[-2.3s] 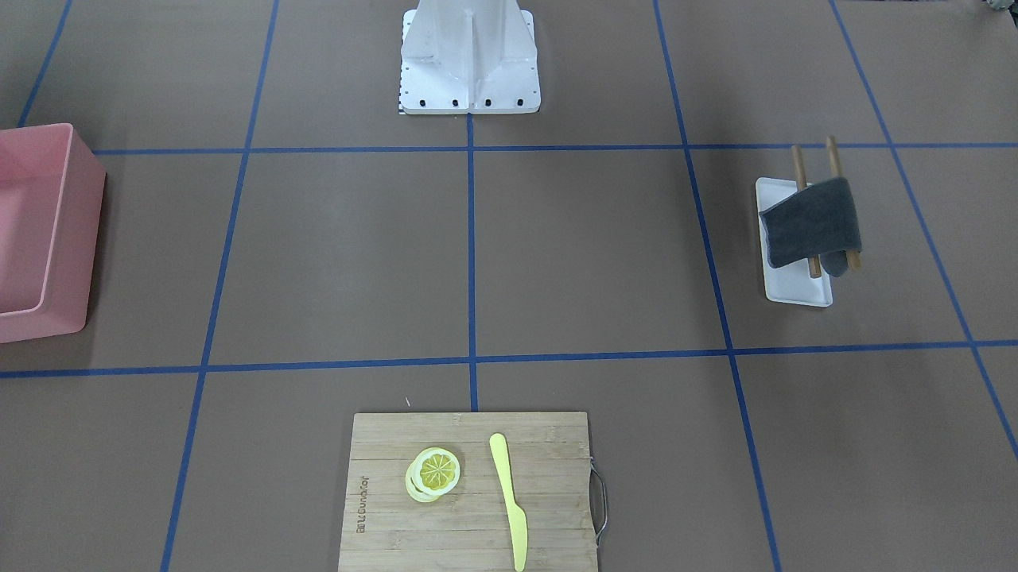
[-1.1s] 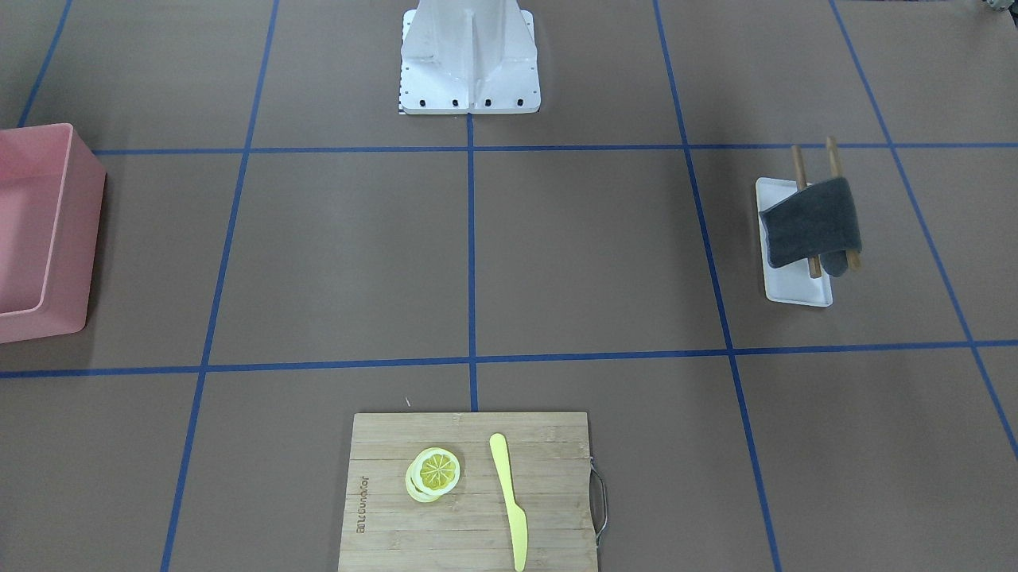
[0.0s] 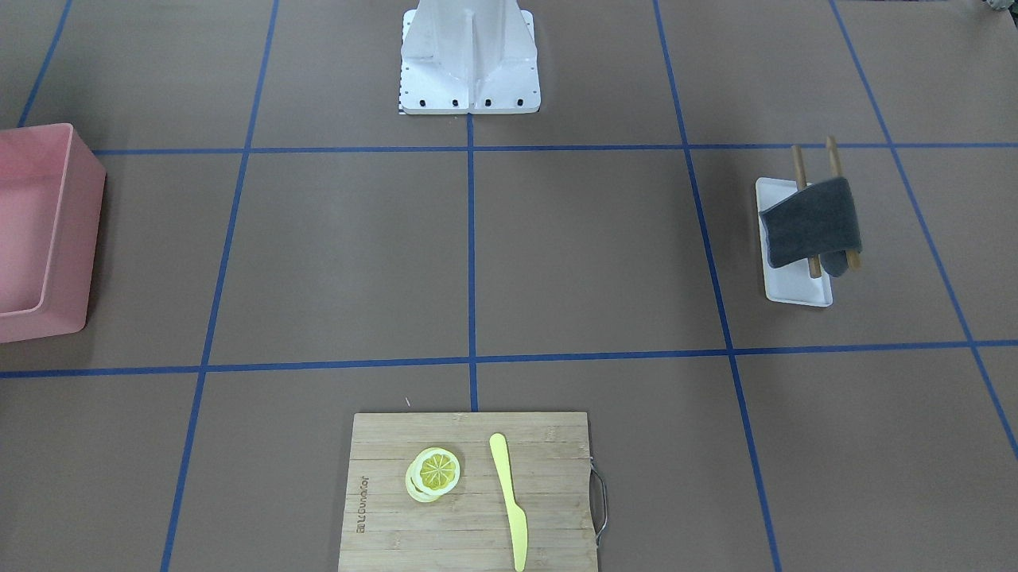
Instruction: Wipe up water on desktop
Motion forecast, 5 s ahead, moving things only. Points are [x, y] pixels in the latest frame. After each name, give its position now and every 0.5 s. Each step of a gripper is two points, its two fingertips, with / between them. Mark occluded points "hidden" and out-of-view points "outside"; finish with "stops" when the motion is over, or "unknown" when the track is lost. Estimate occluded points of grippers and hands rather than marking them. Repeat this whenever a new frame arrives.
dark grey cloth: [813, 224] [813, 224] [813, 224] [813, 224] [813, 224] [813, 224] [814, 227] [815, 230] [804, 241] [782, 259] [730, 253]
robot's left gripper: outside outside [981, 245]/[926, 231] [905, 243]/[860, 228] [872, 242]/[847, 232] [860, 240]/[850, 236] [856, 238]/[855, 237] [854, 237]/[853, 237] [840, 239]/[839, 238] [820, 256]/[819, 256] [787, 257]/[787, 257]
robot's right gripper: outside outside outside outside outside outside outside outside outside [119, 201]/[48, 238] [292, 207]/[231, 247]

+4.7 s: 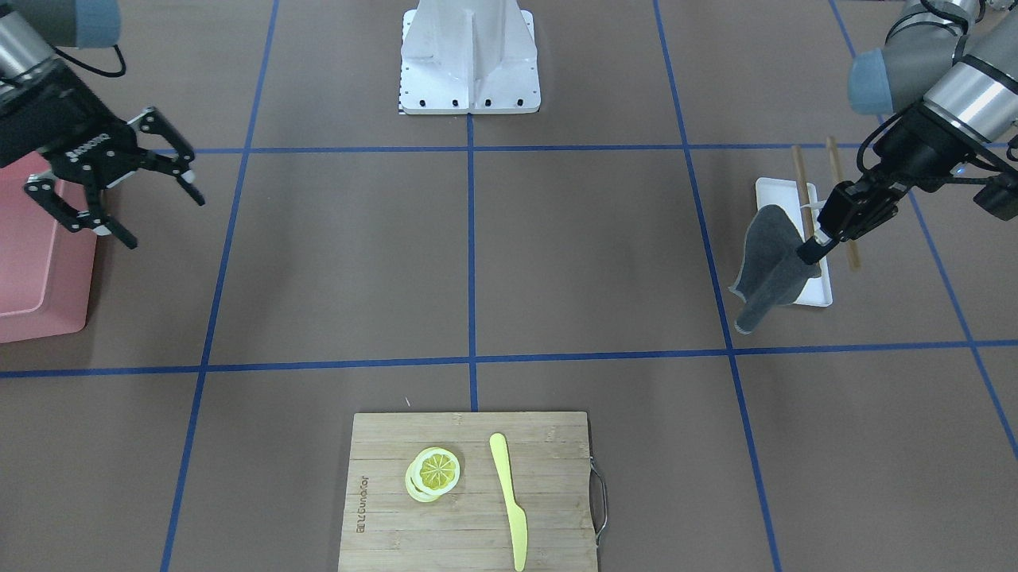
dark grey cloth: [771, 267] [692, 240] [612, 213] [540, 187] [522, 172] [504, 156] [489, 145] [486, 145] [482, 145] [478, 153] [451, 182]
robot's left gripper: [807, 259]/[806, 259] [752, 250]/[751, 249] [628, 207]/[627, 206] [544, 158]/[543, 157] [509, 123]/[508, 122] [502, 119]/[501, 118] [494, 117]/[493, 116] [489, 116]/[488, 115] [488, 116]/[487, 115] [488, 117]/[487, 116] [522, 144]/[495, 112]
robot's right gripper: [200, 205]/[136, 244] [357, 201]/[301, 241] [407, 185]/[361, 229] [424, 172]/[391, 216] [441, 155]/[420, 195] [442, 154]/[425, 191] [441, 159]/[428, 191] [446, 154]/[432, 188] [438, 173]/[434, 181] [432, 176]/[432, 177] [419, 186]/[419, 187]

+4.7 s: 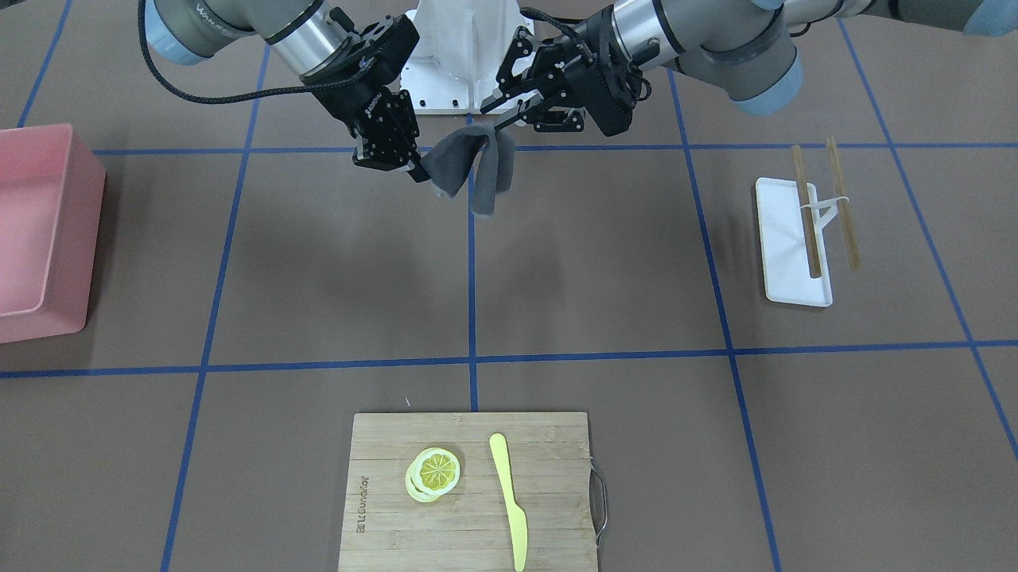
dark grey cloth: [474, 164] [430, 199] [387, 233] [340, 267] [284, 277] [257, 257] [253, 259] [292, 263] [395, 256] [496, 247] [436, 238]
robot's left gripper: [494, 123]/[487, 115] [574, 173]/[530, 122] [720, 237]/[665, 194] [902, 268]/[834, 236] outside outside outside stops
robot's right gripper: [427, 179]/[427, 180] [405, 197]/[404, 198] [365, 210]/[364, 211] [295, 243]/[294, 244] [253, 241]/[252, 242] [204, 216]/[202, 217] [180, 217]/[178, 217] [309, 230]/[307, 230] [471, 218]/[470, 218] [513, 208]/[511, 208] [375, 212]/[373, 212]

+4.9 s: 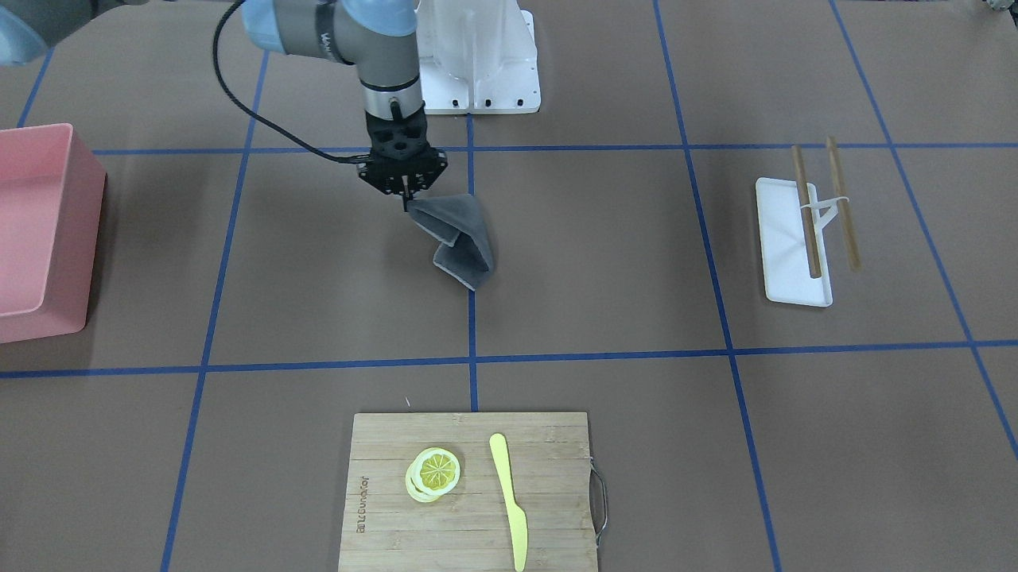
dark grey cloth: [456, 237] [370, 243] [284, 249] [229, 253] [393, 245] [456, 235] [400, 223] [320, 211] [258, 204] [266, 202] [290, 208]
robot's right gripper: [409, 210]/[407, 210] [249, 215]/[247, 216] [118, 219]/[116, 220] [206, 237]/[205, 237] [422, 210]/[421, 210] [498, 196]/[497, 196] [391, 188]/[389, 188] [247, 173]/[246, 173] [152, 168]/[151, 168] [218, 166]/[216, 166] [219, 152]/[218, 153]

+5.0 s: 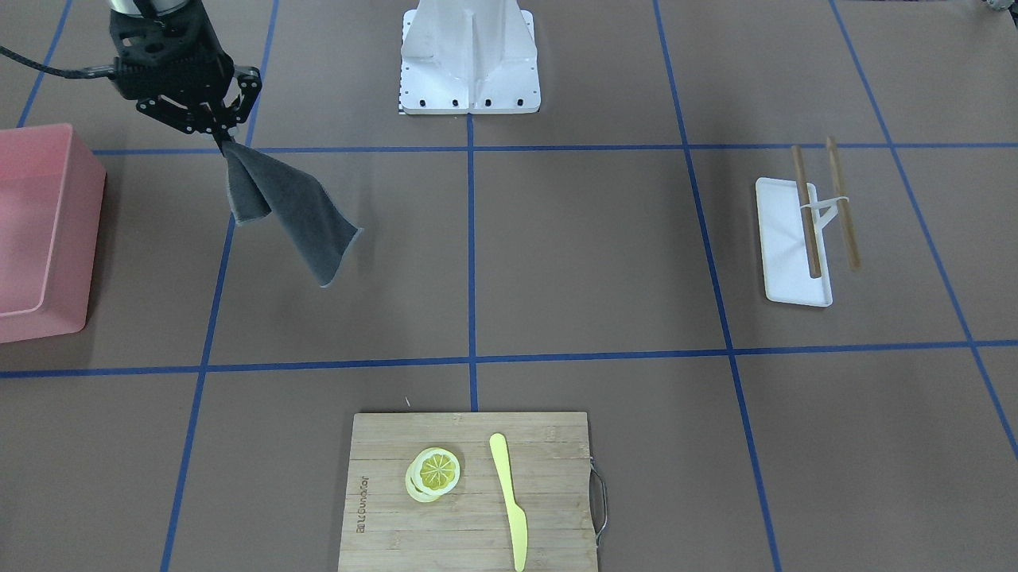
dark grey cloth: [291, 208] [191, 198] [91, 188] [4, 178] [10, 163] [16, 160] [21, 176] [26, 191] stops
robot's right gripper: [214, 152]/[212, 153] [33, 151]/[31, 151] outside outside outside outside outside outside outside outside outside

